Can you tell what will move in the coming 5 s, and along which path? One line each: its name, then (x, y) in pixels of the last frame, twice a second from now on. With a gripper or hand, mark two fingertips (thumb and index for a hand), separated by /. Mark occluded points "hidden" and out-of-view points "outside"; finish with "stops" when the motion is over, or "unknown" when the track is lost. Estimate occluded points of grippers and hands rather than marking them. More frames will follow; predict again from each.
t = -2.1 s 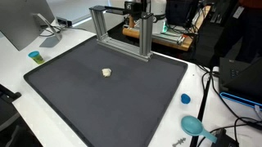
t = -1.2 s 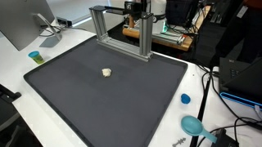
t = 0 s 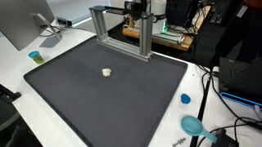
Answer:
human hand: outside outside outside outside outside outside (247, 31)/(248, 36) (255, 35)/(255, 40) outside outside outside
gripper: outside outside outside outside outside outside outside outside outside/(138, 3) (124, 2)/(137, 3) outside

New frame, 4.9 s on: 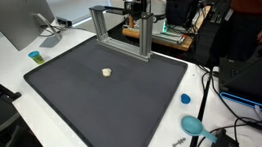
wooden roller with black grip block: (132, 21) (132, 21) (132, 21) (132, 21) (132, 21) (132, 21) (132, 21) (131, 20) (132, 20) (131, 21) (123, 21)
gripper: outside/(137, 1) outside (122, 1)/(136, 3) (124, 4)/(137, 6) (125, 4)/(137, 6) (125, 4)/(135, 6) (126, 4)/(134, 6) (126, 4)/(134, 6) (128, 5)/(134, 7) (127, 5)/(134, 7) (119, 4)/(125, 6)

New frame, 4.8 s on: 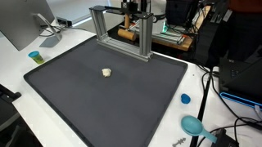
wooden roller with black grip block: (128, 22) (117, 21) (111, 28) (106, 35) (101, 49) (99, 55) (109, 60) (106, 57) (105, 57) (104, 59) (105, 60)
gripper: (124, 5)/(130, 7) (113, 1)/(120, 3) (113, 1)/(119, 3) (107, 8)/(114, 11) (94, 35)/(101, 38) (92, 41)/(99, 44) (103, 45)/(111, 48) (100, 42)/(107, 45) (98, 42)/(105, 45) (99, 44)/(105, 47) (100, 47)/(106, 50)

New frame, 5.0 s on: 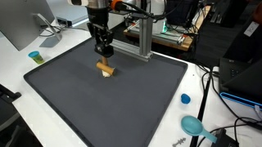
wooden roller with black grip block: (105, 60) (107, 61) (103, 61) (101, 61) (102, 62) (101, 63) (98, 65) (97, 69) (97, 68) (97, 64) (97, 60)
gripper: (100, 47)/(106, 50) (102, 48)/(108, 52) (97, 48)/(103, 51) (93, 47)/(99, 50) (95, 50)/(101, 53) (93, 51)/(100, 54) (89, 52)/(95, 55) (89, 57)/(95, 60) (82, 55)/(88, 59) (80, 45)/(87, 47) (89, 49)/(97, 50)

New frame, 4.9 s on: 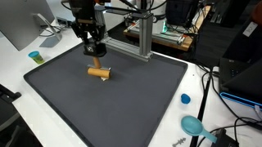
wooden roller with black grip block: (97, 61) (96, 57) (94, 54) (95, 53) (102, 56) (103, 61) (106, 67) (106, 69) (99, 64) (104, 65) (103, 65)
gripper: (89, 48)/(97, 49) (91, 52)/(100, 53) (86, 45)/(96, 45) (89, 40)/(99, 40) (94, 44)/(103, 44) (96, 51)/(105, 50) (100, 57)/(109, 56) (97, 58)/(107, 57) (91, 52)/(101, 51) (97, 54)/(106, 53) (96, 54)/(104, 53)

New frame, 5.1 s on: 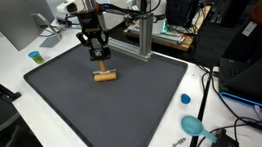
wooden roller with black grip block: (103, 65) (101, 63) (101, 62) (101, 62) (101, 61) (99, 60) (99, 58) stops
gripper: (95, 54)/(104, 53) (92, 52)/(101, 51) (87, 46)/(95, 46) (94, 50)/(102, 49) (95, 50)/(103, 50) (92, 48)/(100, 48) (87, 44)/(95, 44) (88, 43)/(97, 43) (93, 46)/(100, 46) stops

